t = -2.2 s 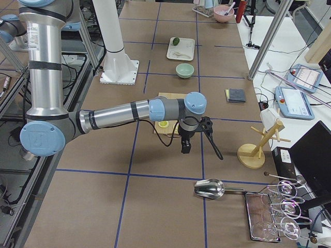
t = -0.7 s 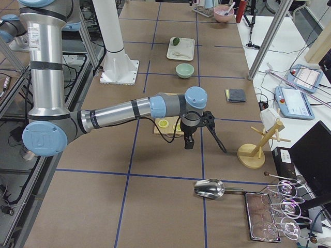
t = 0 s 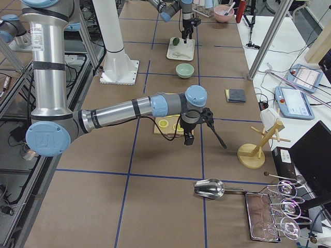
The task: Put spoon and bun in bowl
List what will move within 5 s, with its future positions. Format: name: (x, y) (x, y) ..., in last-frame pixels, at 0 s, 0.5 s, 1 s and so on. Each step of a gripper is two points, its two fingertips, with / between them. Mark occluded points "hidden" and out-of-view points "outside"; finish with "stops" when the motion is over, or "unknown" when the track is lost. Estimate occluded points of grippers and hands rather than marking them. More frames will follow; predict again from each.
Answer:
white spoon: (180, 54) (180, 54) (180, 54) (181, 54) (183, 54) (186, 54) (187, 60) (188, 66) (189, 72) hidden hidden
left gripper: (188, 145)/(190, 142) (188, 144)/(190, 141) (188, 145)/(190, 142) (188, 145)/(190, 142) (188, 145)/(190, 142) (188, 144)/(190, 141) (188, 141)/(191, 138) (189, 137)/(191, 134) (190, 133)/(192, 130) (186, 119)/(188, 116) (184, 111)/(185, 107)
right gripper: (185, 43)/(190, 40) (180, 54)/(186, 49) (180, 56)/(183, 53) (181, 56)/(183, 54) (182, 55)/(184, 54) (184, 55)/(186, 53) (185, 60)/(187, 58) (185, 64)/(188, 62) (186, 68)/(190, 65) (191, 55)/(195, 51) (193, 46)/(198, 42)

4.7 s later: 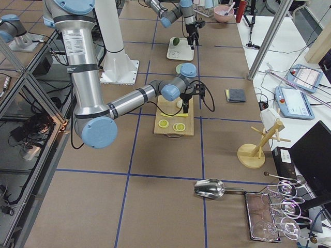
white bun: (180, 104) (180, 104) (181, 100) (182, 91) (184, 83) (183, 78) (182, 74) (182, 72) hidden hidden (184, 72)
left gripper: (185, 113)/(186, 110) (183, 109)/(184, 105) (183, 103)/(183, 99) (183, 93)/(183, 90) (183, 84)/(184, 81) (183, 78)/(183, 75) (181, 74)/(182, 72) (180, 74)/(181, 72) (182, 89)/(183, 87) (183, 107)/(184, 105) (183, 143)/(184, 140)
right gripper: (192, 50)/(198, 45) (193, 44)/(198, 39) (193, 40)/(198, 36) (192, 39)/(198, 35) (192, 38)/(198, 34) (191, 37)/(197, 33) (191, 36)/(197, 31) (191, 33)/(196, 29) (192, 26)/(198, 21) (193, 20)/(200, 14) outside

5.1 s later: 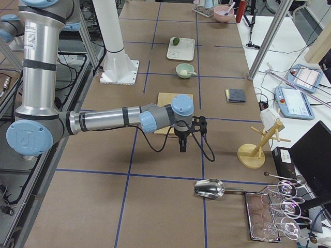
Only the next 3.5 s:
left gripper: (183, 152)/(184, 149) (183, 155)/(184, 152) (183, 157)/(184, 154) (184, 159)/(185, 156) (186, 164)/(187, 160) (189, 166)/(190, 163) (191, 164)/(192, 161) (192, 163)/(193, 160)

